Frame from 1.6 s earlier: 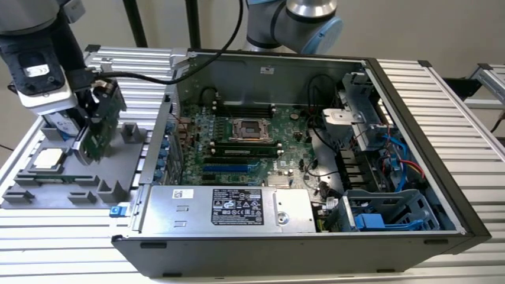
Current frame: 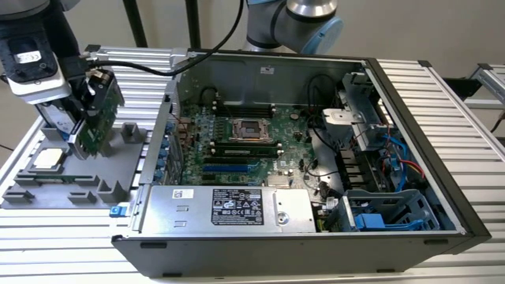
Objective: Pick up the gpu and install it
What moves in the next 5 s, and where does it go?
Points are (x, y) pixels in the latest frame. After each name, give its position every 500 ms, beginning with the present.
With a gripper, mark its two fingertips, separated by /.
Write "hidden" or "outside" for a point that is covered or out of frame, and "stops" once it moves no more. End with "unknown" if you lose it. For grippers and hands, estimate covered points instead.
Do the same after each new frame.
green graphics card: (96, 118) (96, 117) (95, 115) (94, 113) (93, 112) (92, 110) (91, 109) (91, 107) (90, 106) stops
gripper: (90, 124)/(90, 124) (89, 122)/(89, 122) (88, 121)/(88, 121) (87, 119)/(87, 119) (86, 118)/(86, 118) (86, 117)/(86, 117) (85, 115)/(85, 115) (84, 114)/(84, 114) (83, 112)/(83, 112) stops

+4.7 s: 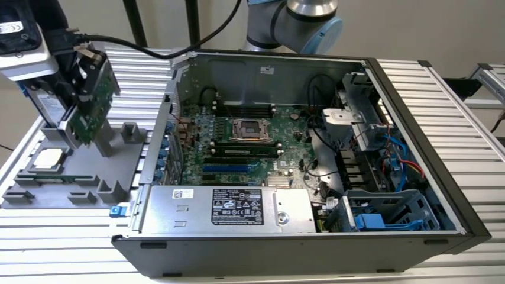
green graphics card: (89, 103) (89, 102) (88, 101) (87, 99) (86, 98) (86, 97) (85, 96) (84, 94) (84, 93) stops
gripper: (82, 111)/(82, 111) (81, 109)/(81, 109) (80, 107)/(80, 107) (79, 106)/(79, 106) (78, 104)/(78, 104) (78, 103)/(78, 103) (78, 103)/(78, 103) (77, 102)/(77, 102) (76, 99)/(76, 99) (75, 97)/(75, 97) (74, 95)/(74, 95)

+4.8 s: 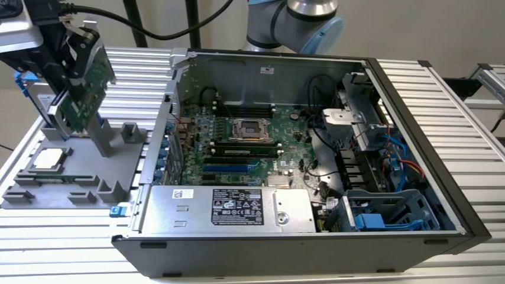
gripper: (74, 96)/(74, 96) (73, 94)/(73, 94) (73, 94)/(73, 94) (73, 94)/(73, 94) (78, 94)/(78, 94) (79, 93)/(79, 93) (77, 90)/(77, 90) (76, 88)/(76, 88) (76, 88)/(76, 88) (78, 88)/(78, 88) (81, 88)/(81, 88)

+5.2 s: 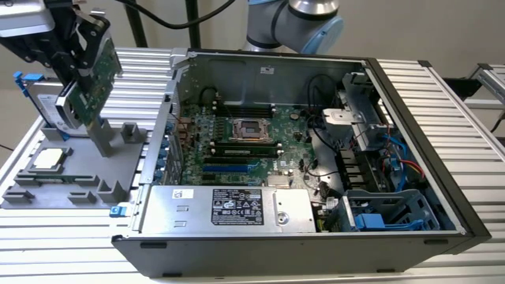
green graphics card: (89, 85) (93, 86) (96, 86) (101, 87) (106, 87) (110, 88) (115, 89) (120, 89) (125, 90) stops
gripper: (82, 88)/(82, 88) (86, 88)/(86, 88) (91, 88)/(91, 88) (96, 88)/(96, 88) (101, 88)/(101, 88) (106, 88)/(106, 88) (111, 89)/(111, 89) (116, 89)/(116, 89) (122, 89)/(122, 89) stops

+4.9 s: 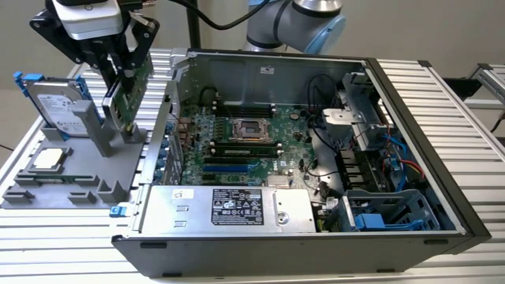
green graphics card: (127, 91) (127, 88) (129, 87) (134, 87) (140, 88) (145, 88) (150, 88) (155, 88) (160, 88) (165, 88) (170, 88)
gripper: (124, 88)/(124, 88) (123, 86)/(123, 86) (126, 85)/(126, 85) (131, 86)/(131, 86) (137, 86)/(137, 86) (142, 86)/(142, 86) (148, 86)/(148, 86) (153, 86)/(153, 86) (159, 86)/(159, 86) (164, 86)/(164, 86) (169, 86)/(169, 86)

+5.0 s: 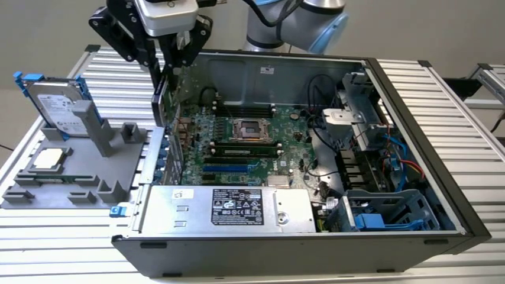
green graphics card: (170, 88) (174, 89) (178, 89) (182, 89) (187, 90) (192, 90) (197, 91) (202, 91) (207, 91) (212, 91) (218, 92)
gripper: (169, 86)/(169, 86) (174, 87)/(174, 87) (178, 87)/(178, 87) (183, 87)/(183, 87) (188, 87)/(188, 87) (193, 87)/(193, 87) (198, 87)/(198, 87) (203, 87)/(203, 87) (208, 87)/(208, 87) (214, 88)/(214, 88) (220, 88)/(220, 88)

